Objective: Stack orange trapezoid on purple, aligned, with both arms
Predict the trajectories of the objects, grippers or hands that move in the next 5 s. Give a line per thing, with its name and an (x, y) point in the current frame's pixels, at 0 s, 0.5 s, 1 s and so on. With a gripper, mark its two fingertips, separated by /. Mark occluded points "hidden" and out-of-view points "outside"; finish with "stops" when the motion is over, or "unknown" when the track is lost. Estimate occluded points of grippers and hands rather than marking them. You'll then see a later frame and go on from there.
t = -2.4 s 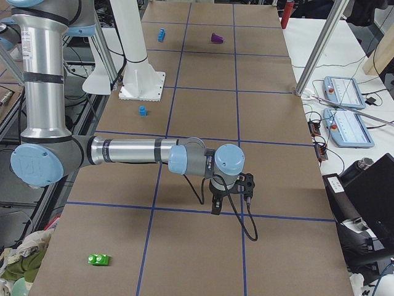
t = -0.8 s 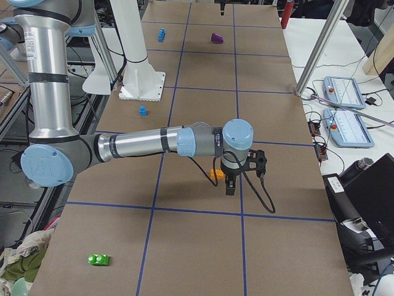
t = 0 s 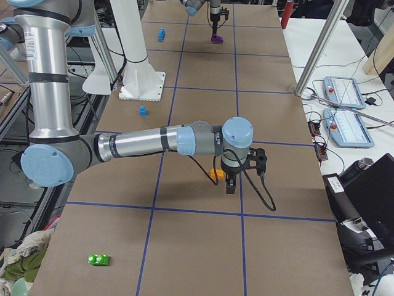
purple trapezoid block: (217, 39) (217, 39) (217, 38) (219, 39) (225, 54) (230, 67) (230, 78) (229, 84) (228, 86) stops
robot's left gripper: (213, 35)/(212, 41) (211, 38)/(210, 43) (211, 40)/(210, 43) (213, 39)/(212, 41) (220, 51)/(218, 53) (227, 71)/(225, 74) (226, 80)/(224, 83) (223, 84)/(221, 87) (222, 86)/(219, 89) (228, 80)/(221, 87) (234, 68)/(227, 75)
robot's right gripper: (230, 168)/(229, 189) (230, 168)/(229, 190) (230, 168)/(230, 190) (230, 168)/(230, 189) (230, 168)/(229, 189) (230, 169)/(229, 190) (230, 169)/(229, 190) (230, 169)/(229, 190) (230, 169)/(229, 190) (230, 166)/(230, 187) (227, 160)/(227, 179)

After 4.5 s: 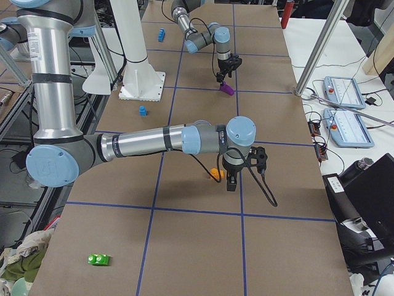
orange trapezoid block: (217, 174) (217, 174) (217, 174) (217, 174) (217, 174) (221, 165) (232, 131) (243, 97) (234, 81) (231, 79) (228, 79)
robot's left gripper: (228, 80)/(220, 88) (234, 69)/(227, 76) (233, 60)/(227, 68) (232, 59)/(226, 66) (232, 59)/(225, 66) (232, 57)/(226, 65) (235, 49)/(229, 57) (238, 30)/(232, 37) (233, 10)/(228, 17) (230, 4)/(226, 11) (230, 3)/(226, 10)
robot's right gripper: (230, 166)/(230, 187) (227, 161)/(227, 179) (216, 161)/(217, 177) (214, 165)/(214, 181) (214, 168)/(214, 181) (217, 167)/(218, 173) (235, 138)/(234, 143) (239, 97)/(238, 101) (232, 79)/(230, 82) (224, 78)/(220, 81) (225, 80)/(222, 82)

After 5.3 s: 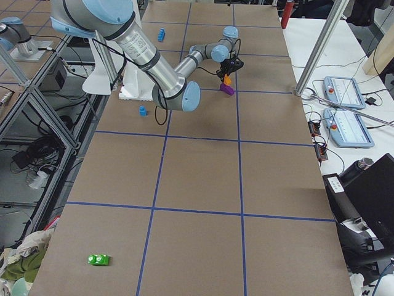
robot's right gripper: (226, 80)/(222, 82) (226, 77)/(222, 80) (226, 80)/(222, 82) (224, 81)/(221, 83) (225, 81)/(221, 83) (224, 82)/(220, 84) (223, 83)/(219, 85) (222, 84)/(219, 86) (224, 83)/(221, 86) (233, 72)/(224, 79) (242, 72)/(235, 82)

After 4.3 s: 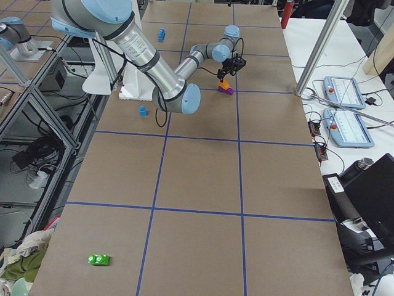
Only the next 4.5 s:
robot's left gripper: (231, 4)/(226, 10) (230, 4)/(226, 10) (229, 4)/(225, 10) (227, 4)/(223, 10) (224, 3)/(220, 9) outside/(217, 3) stops
robot's right gripper: (230, 76)/(222, 83) (239, 68)/(231, 77) (248, 93)/(244, 105) (245, 148)/(248, 165) (225, 181)/(230, 202) (220, 190)/(225, 211) (219, 191)/(222, 212) (219, 190)/(221, 212) (220, 187)/(221, 209) (221, 187)/(222, 208)

